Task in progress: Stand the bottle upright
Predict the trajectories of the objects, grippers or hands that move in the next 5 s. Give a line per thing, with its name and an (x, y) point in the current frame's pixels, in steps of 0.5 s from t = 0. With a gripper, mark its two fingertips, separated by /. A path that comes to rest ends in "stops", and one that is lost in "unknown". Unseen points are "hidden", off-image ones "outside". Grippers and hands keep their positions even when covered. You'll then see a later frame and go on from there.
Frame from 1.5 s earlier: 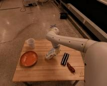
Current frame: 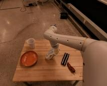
robot's right gripper: (57, 52)/(57, 49) (56, 50)/(56, 50) (55, 49)/(55, 49) (53, 48)/(53, 48) (52, 49)/(52, 48) (52, 49)/(52, 49) (54, 49)/(52, 46) (52, 50)/(50, 47) (54, 50)/(52, 47) (54, 50)/(52, 46) (53, 50)/(51, 46)

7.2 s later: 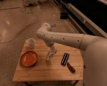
white patterned bottle: (51, 54) (52, 53) (54, 53) (56, 53) (56, 53) (57, 53) (57, 53) (58, 53) (58, 53) stops
robot's right gripper: (53, 49)/(52, 48) (53, 48)/(53, 47) (55, 47)/(54, 47) (56, 48)/(56, 47) (57, 50)/(56, 49) (58, 54)/(54, 47) (59, 52)/(57, 48) (57, 51)/(55, 47) (58, 50)/(56, 46) (59, 52)/(56, 46) (59, 53)/(55, 44)

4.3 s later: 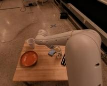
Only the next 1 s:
robot's right gripper: (59, 51)/(57, 47) (59, 53)/(55, 44) (59, 52)/(54, 43)

